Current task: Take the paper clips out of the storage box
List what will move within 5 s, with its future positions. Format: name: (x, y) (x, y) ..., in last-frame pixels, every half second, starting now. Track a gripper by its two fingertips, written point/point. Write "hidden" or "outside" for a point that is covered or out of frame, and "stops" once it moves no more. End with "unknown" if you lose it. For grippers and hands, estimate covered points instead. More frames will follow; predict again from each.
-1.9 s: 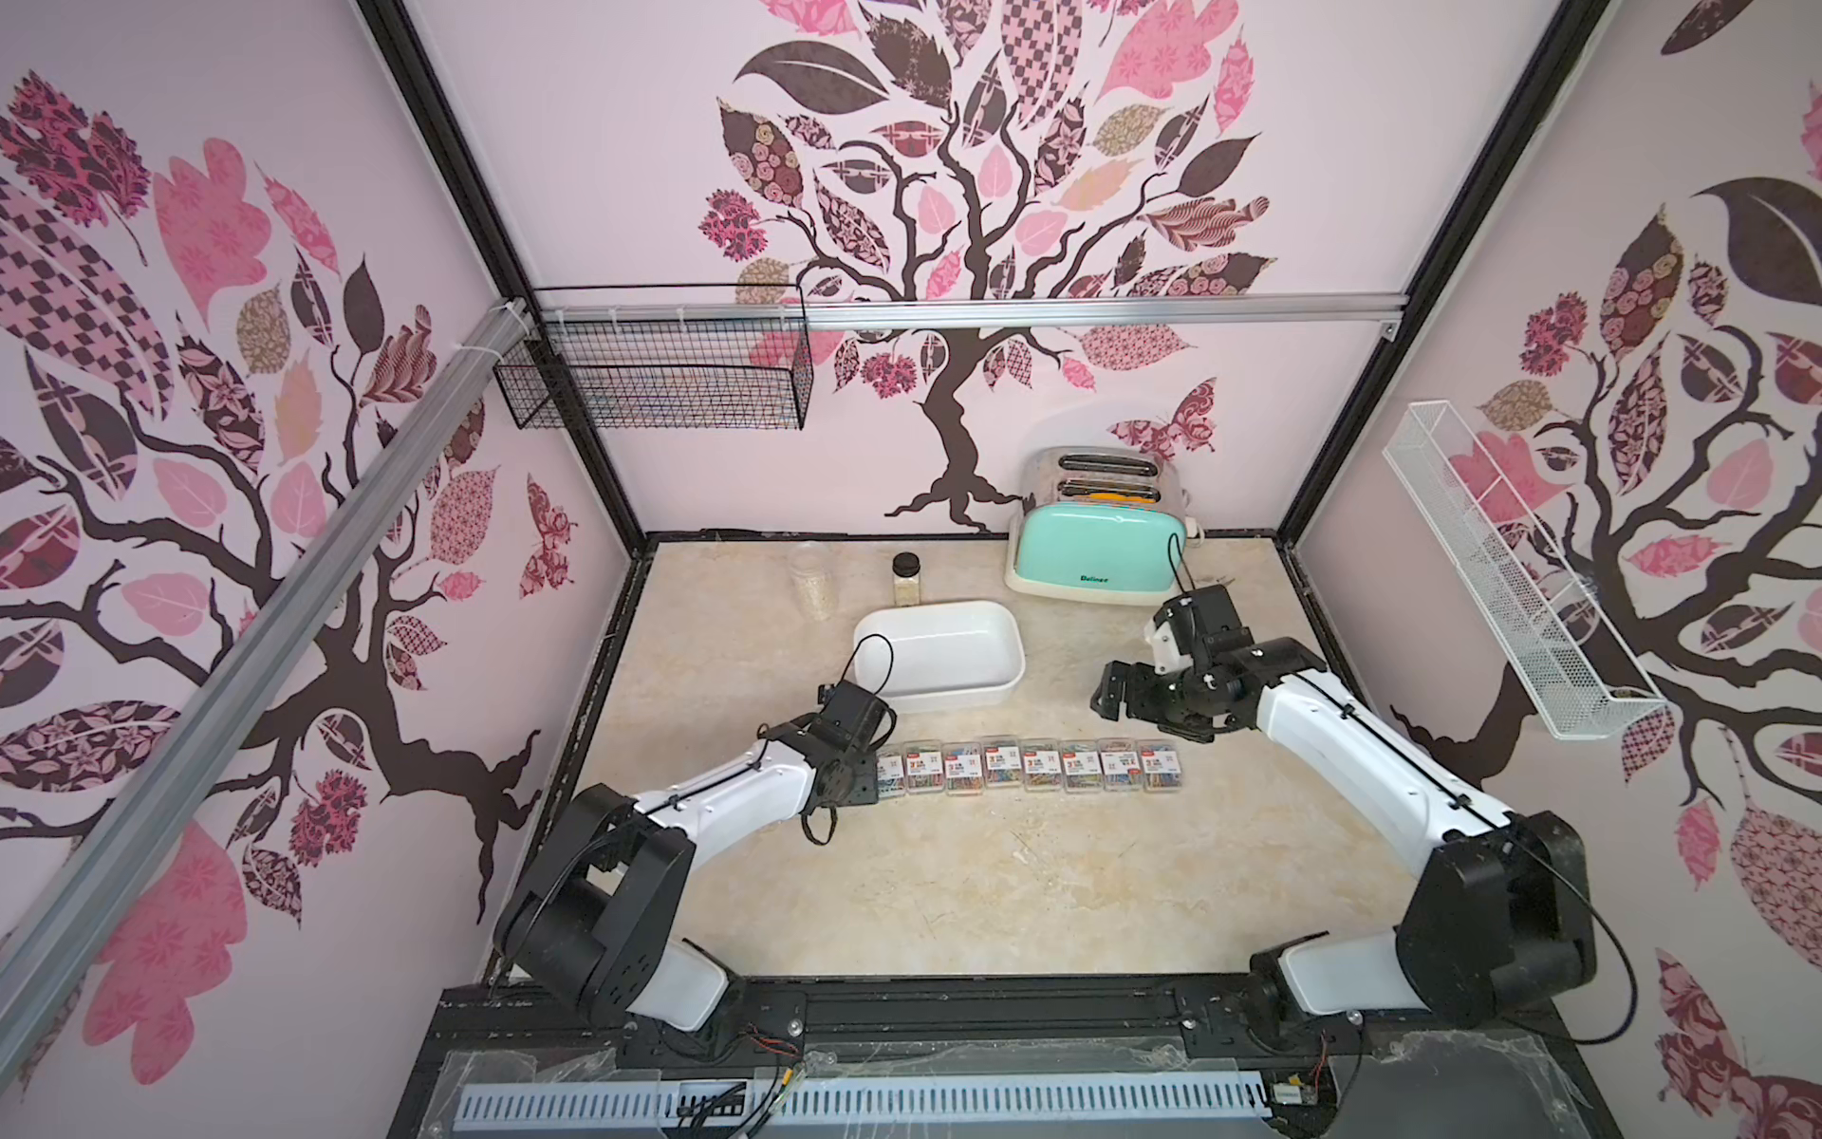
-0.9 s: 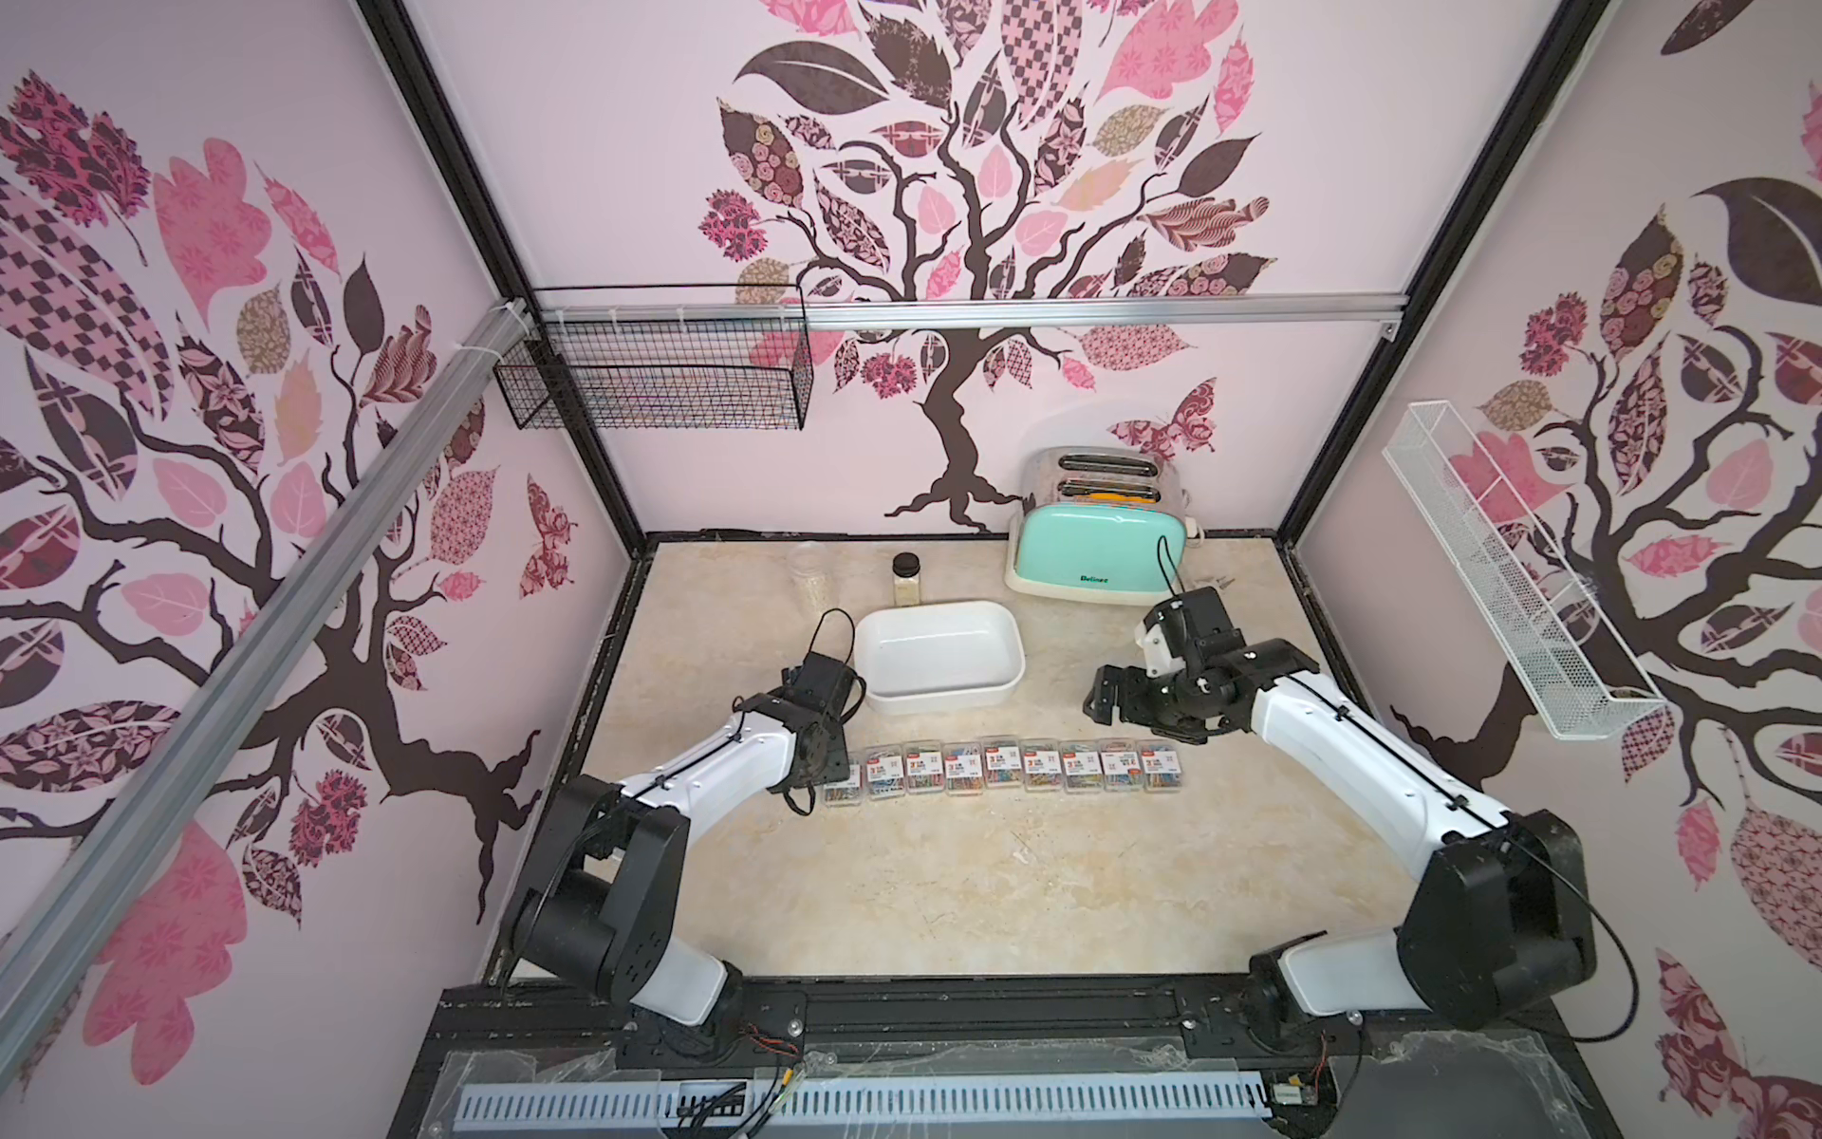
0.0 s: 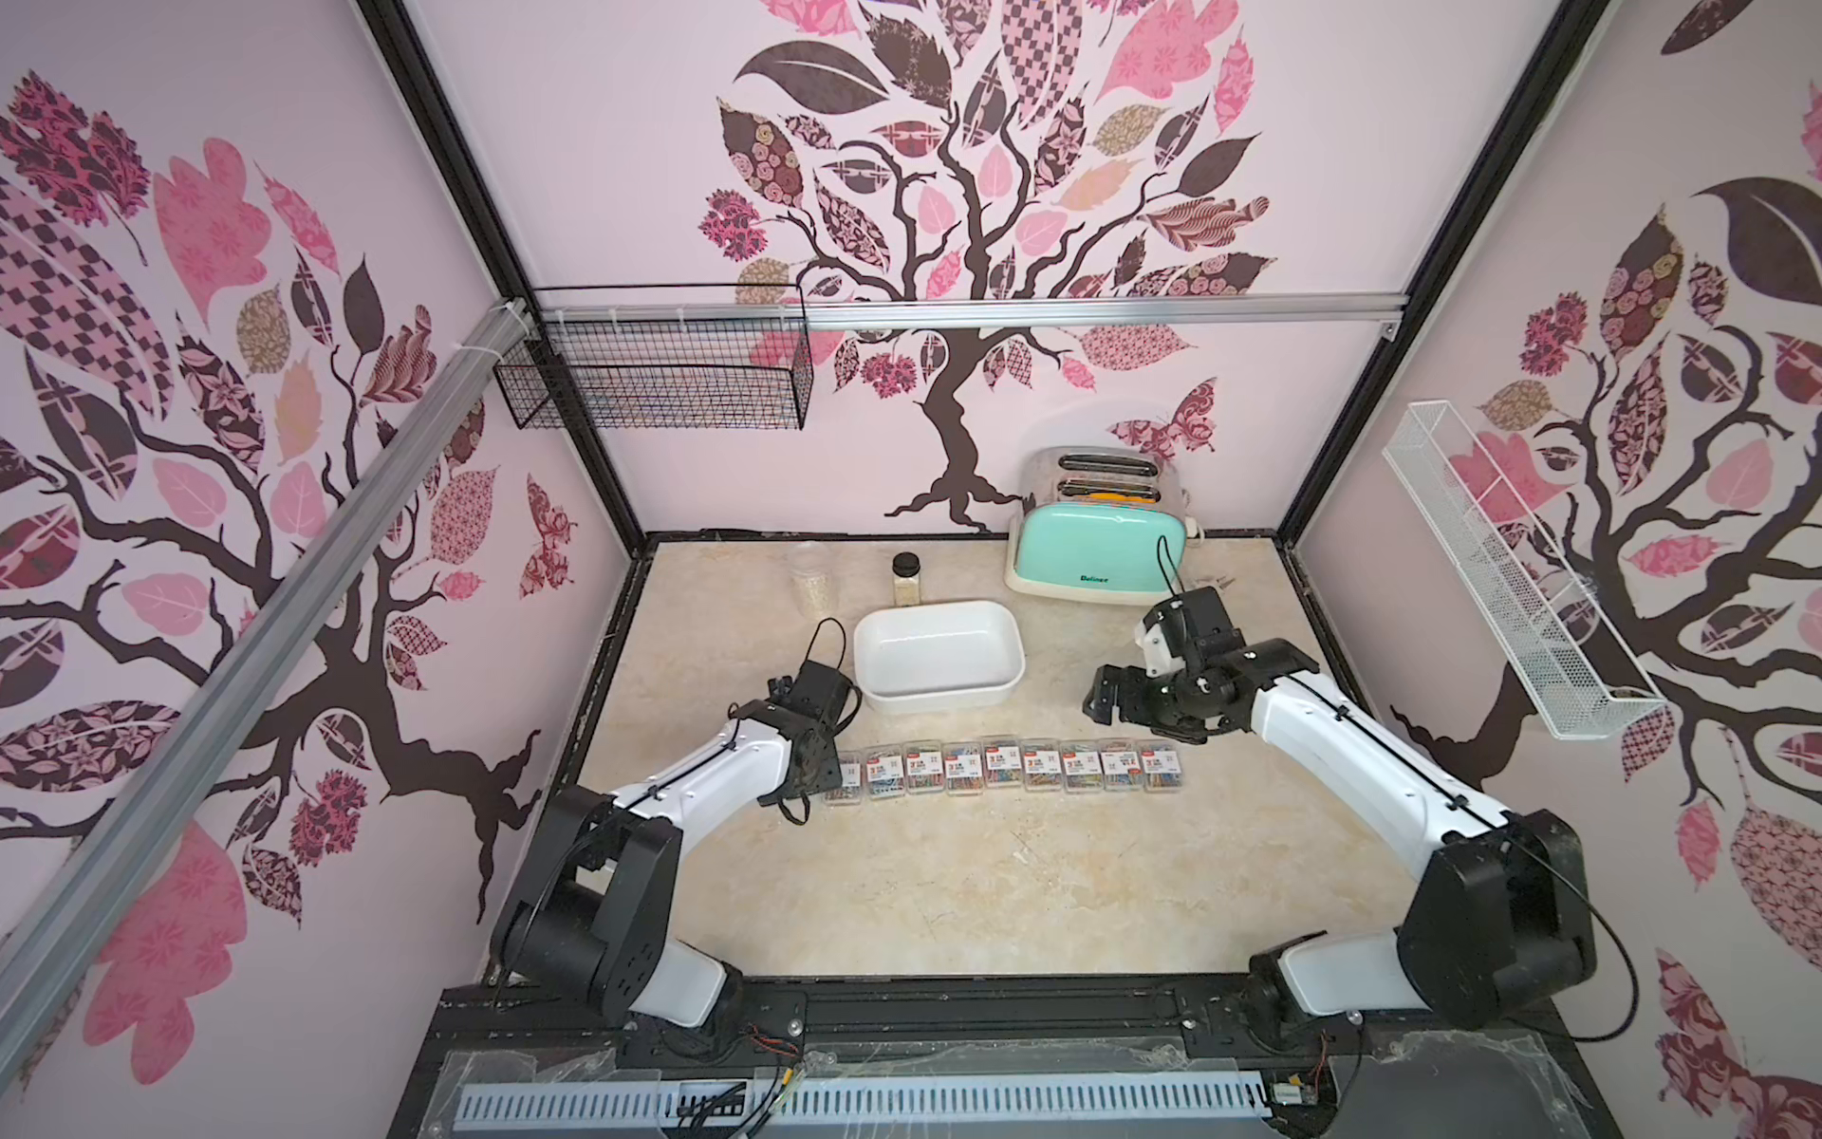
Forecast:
robot's left gripper: (778, 782)/(819, 773) (786, 786)/(826, 777) (788, 761)/(830, 753) (808, 728)/(856, 721) (822, 743)/(870, 739) (827, 745)/(876, 742) (839, 744)/(887, 742) (855, 738)/(901, 737) (870, 726)/(915, 726) (885, 735)/(920, 737) (895, 738)/(930, 741)
robot's right gripper: (1083, 708)/(1147, 723) (1083, 708)/(1146, 723) (1054, 724)/(1098, 728) (1014, 733)/(1015, 733) (1007, 729)/(1008, 728) (1004, 730)/(1005, 730) (1004, 731)/(1005, 731) (1005, 742)/(1006, 742) (1003, 719)/(1005, 719) (1007, 687)/(1010, 686) (1008, 689)/(1011, 689)

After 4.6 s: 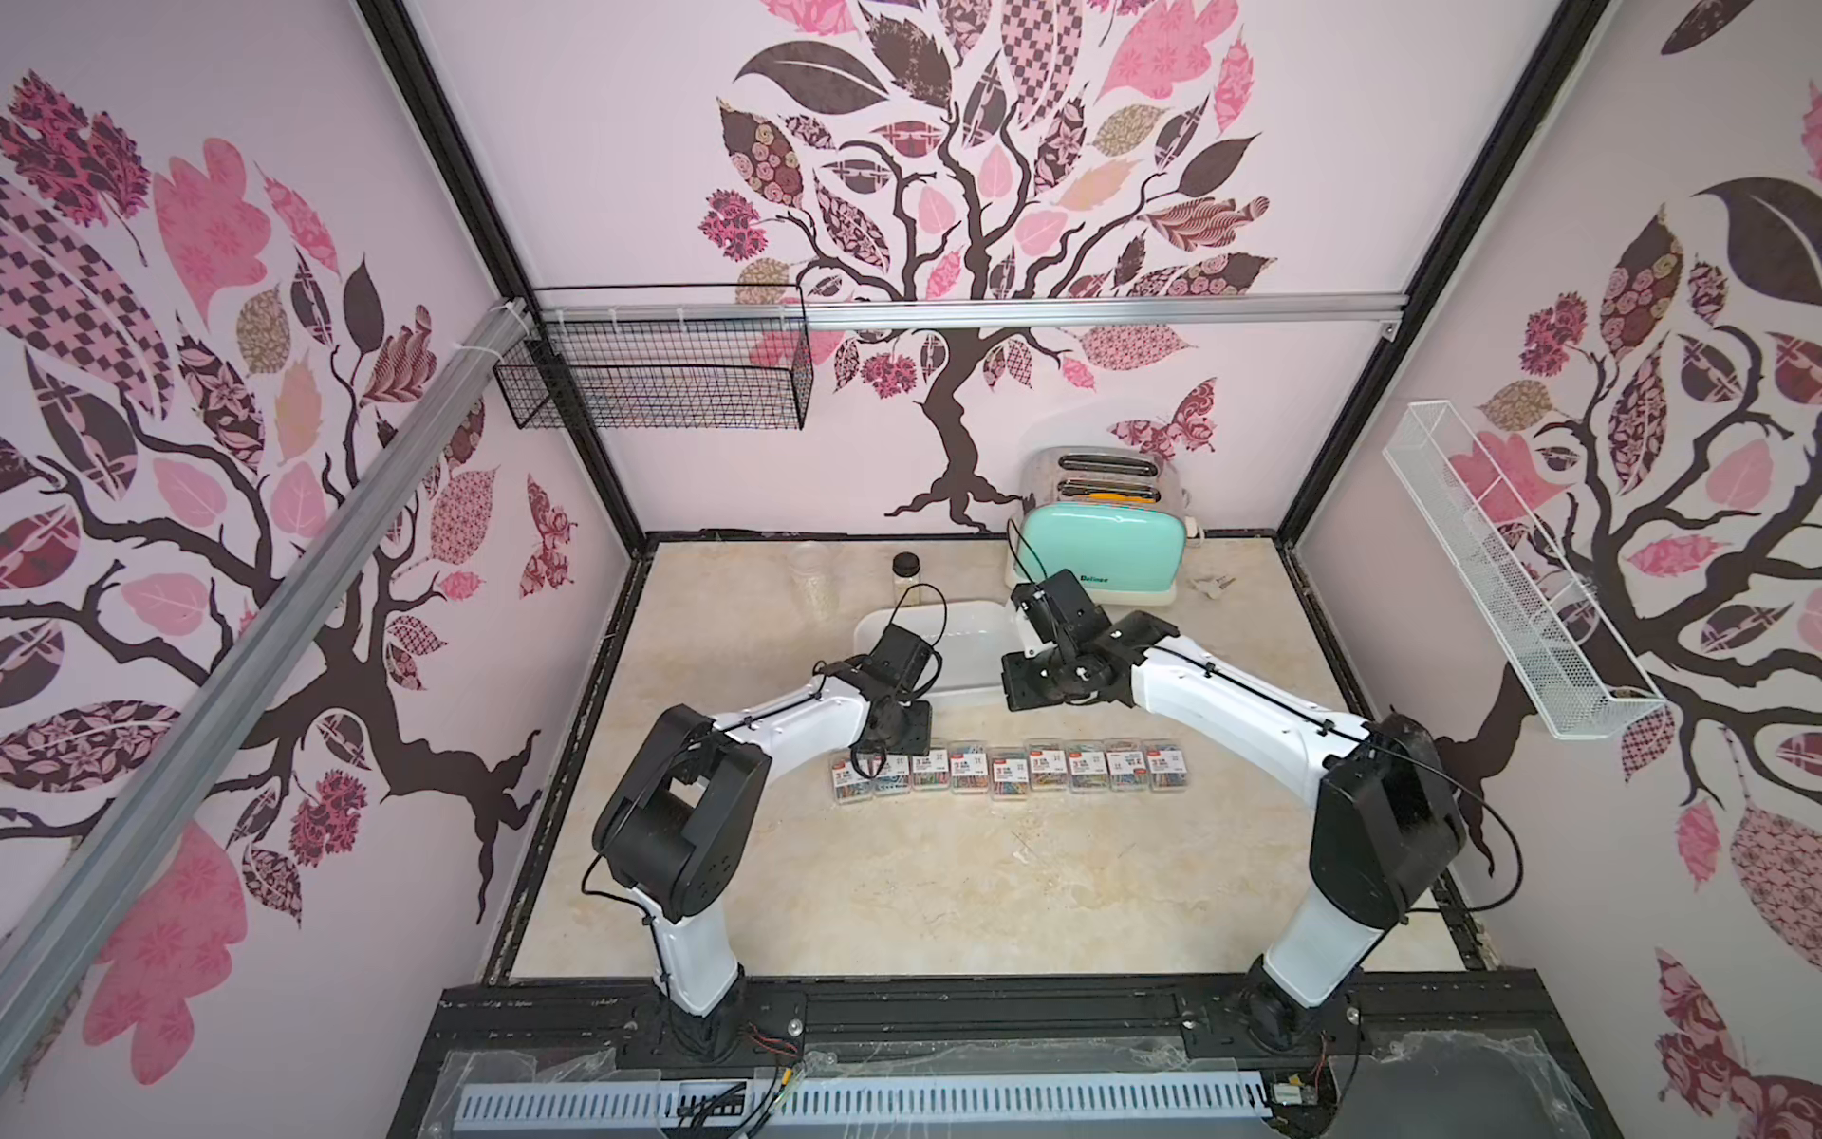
robot's left gripper: (888, 736)/(923, 738) (898, 739)/(932, 741) (896, 741)/(931, 743) (899, 742)/(925, 744) (900, 743)/(923, 746) (895, 735)/(927, 739) (904, 732)/(928, 735) (899, 740)/(929, 745) (882, 687)/(934, 693) (828, 735)/(896, 736) (813, 752)/(887, 750)
robot's right gripper: (1008, 689)/(1011, 688) (1008, 689)/(1011, 689) (1008, 690)/(1011, 689) (1009, 688)/(1012, 688) (1010, 691)/(1013, 691) (1010, 694)/(1013, 693) (1010, 694)/(1013, 694) (1010, 694)/(1014, 694) (1003, 705)/(1014, 704) (976, 729)/(976, 728) (967, 734)/(967, 734)

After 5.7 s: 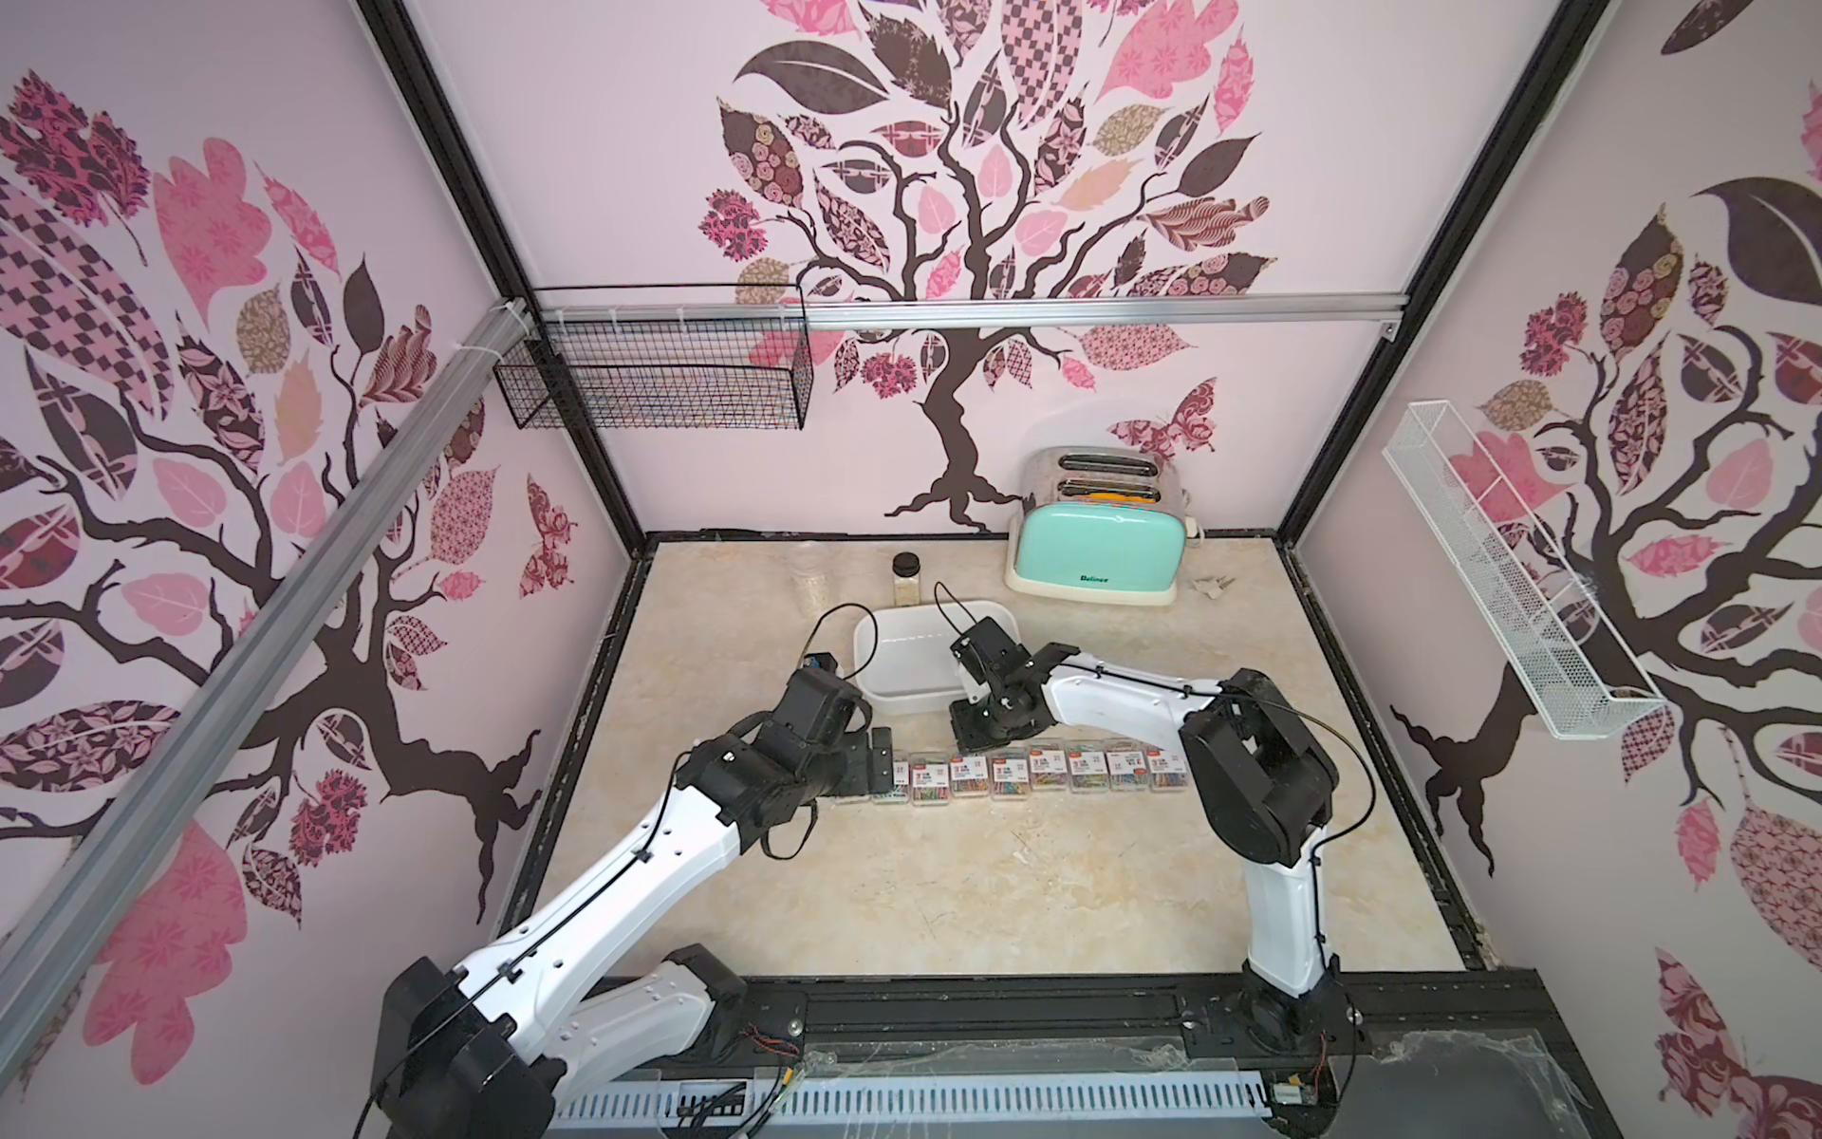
robot's left gripper: (817, 754)/(890, 753) (818, 755)/(891, 754) (820, 752)/(892, 752) (822, 753)/(894, 753) (818, 755)/(891, 753) (818, 756)/(891, 753) (818, 756)/(891, 754) (818, 756)/(891, 754) (817, 755)/(891, 753) (799, 754)/(873, 748) (779, 764)/(847, 749)
robot's right gripper: (964, 740)/(965, 740) (970, 746)/(971, 746) (968, 736)/(973, 735) (1002, 751)/(1012, 749) (1032, 821)/(1033, 821) (1012, 811)/(1013, 810) (1008, 809)/(1009, 809) (1007, 810)/(1008, 809) (984, 809)/(985, 809) (971, 805)/(972, 805) (981, 791)/(985, 789)

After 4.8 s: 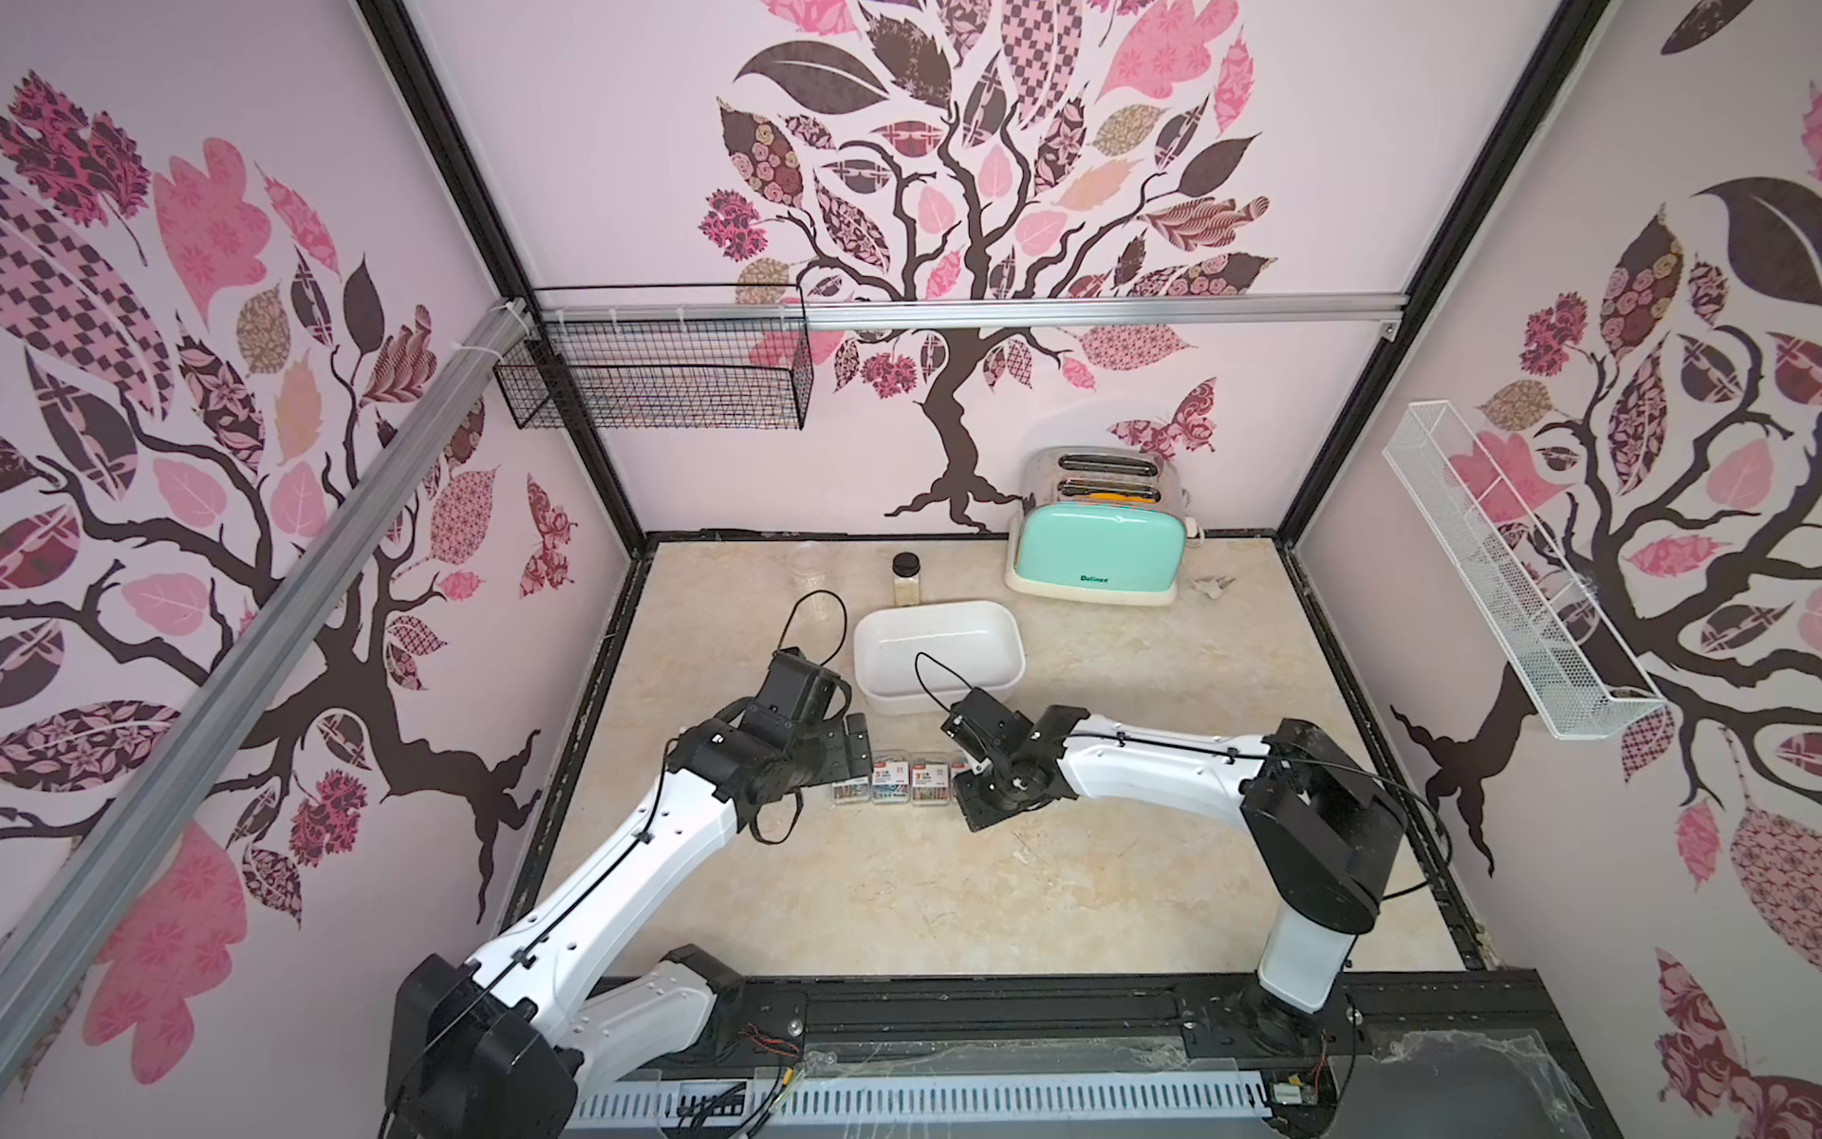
robot's left gripper: (791, 756)/(864, 744) (760, 771)/(822, 753) (763, 777)/(823, 760) (771, 772)/(831, 756) (758, 767)/(823, 747) (750, 729)/(820, 705) (754, 719)/(826, 697) (780, 698)/(853, 684) (786, 687)/(859, 676) (762, 653)/(835, 640) (737, 665)/(806, 649)
robot's right gripper: (976, 806)/(977, 806) (996, 769)/(1005, 766) (1021, 749)/(1031, 746) (1021, 749)/(1030, 747) (1017, 749)/(1032, 745) (990, 747)/(1055, 729) (1003, 734)/(1069, 719) (1011, 703)/(1080, 692) (1031, 696)/(1099, 689) (1107, 644)/(1180, 651) (1200, 614)/(1268, 640)

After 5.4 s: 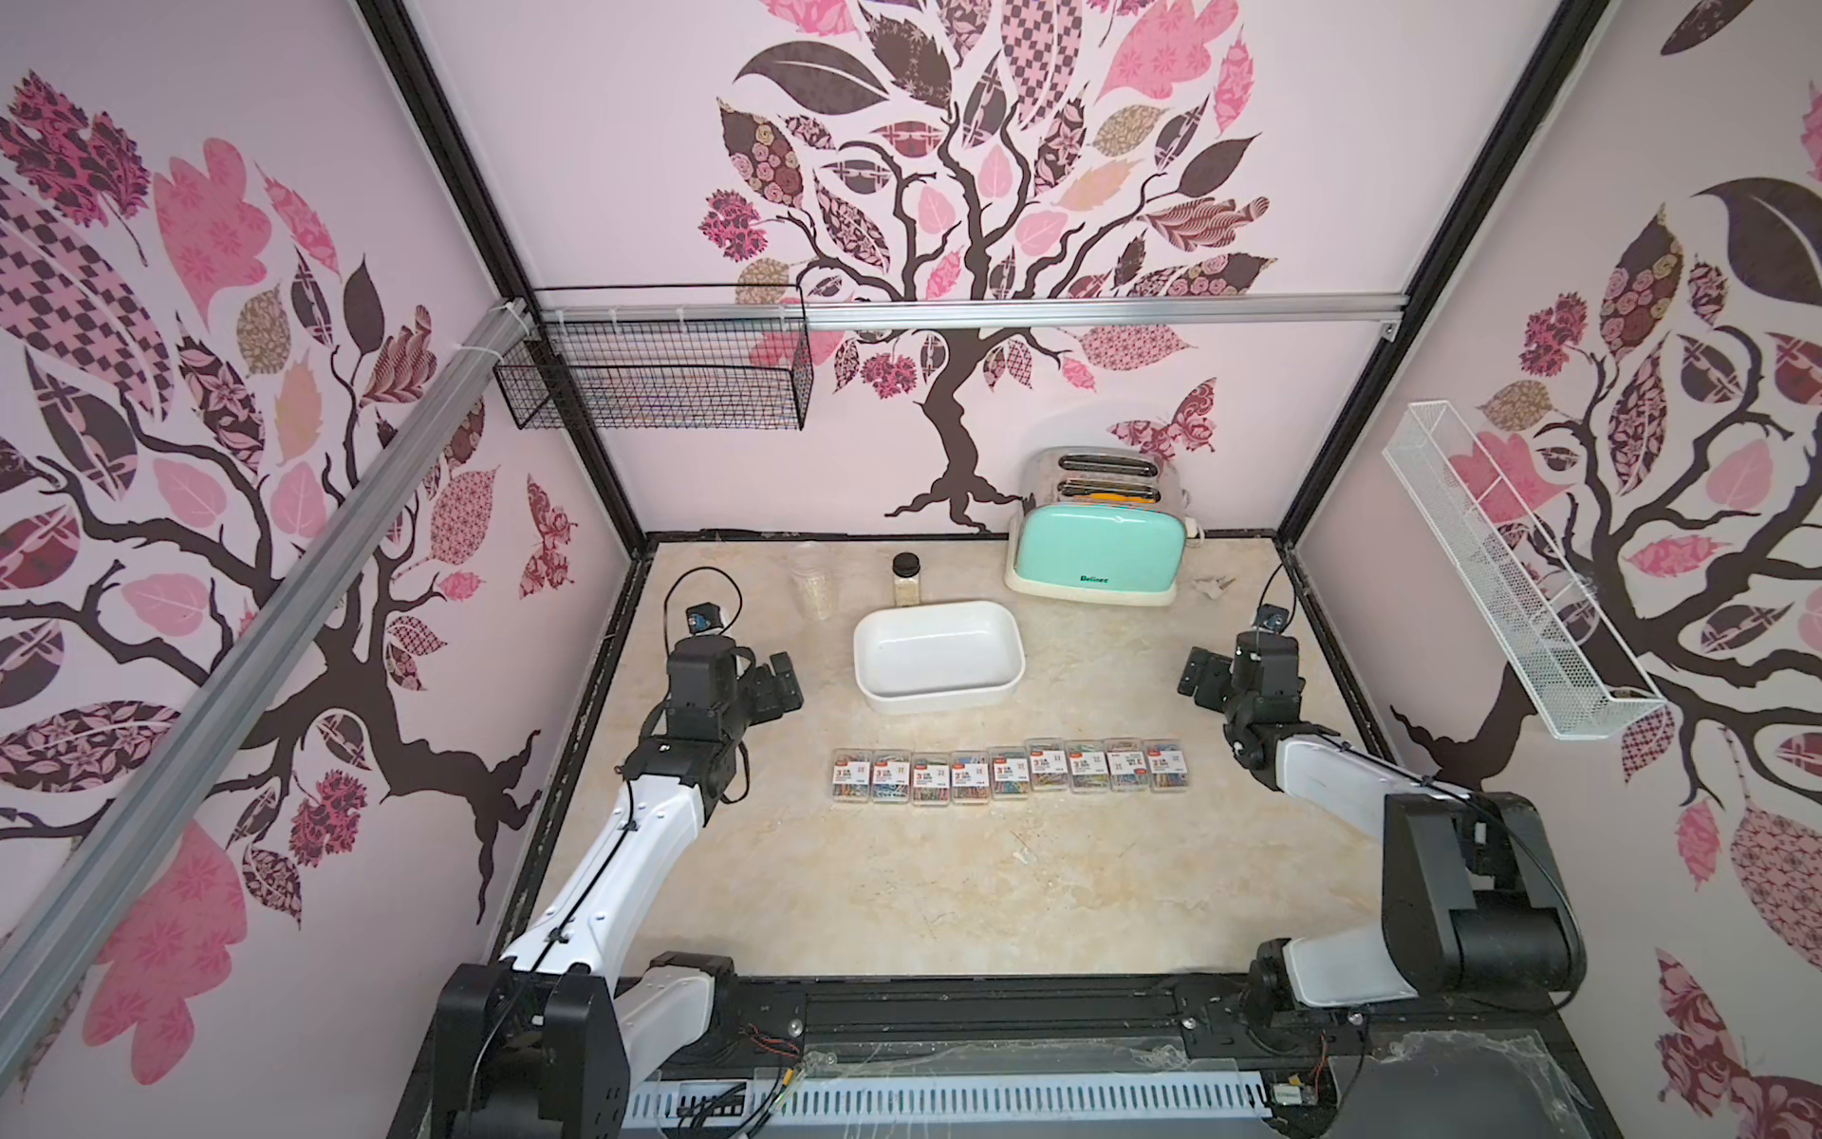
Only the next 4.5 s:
robot's left gripper: (721, 677)/(790, 661) (699, 675)/(768, 659) (672, 691)/(738, 672) (685, 689)/(749, 674) (700, 691)/(765, 682) stops

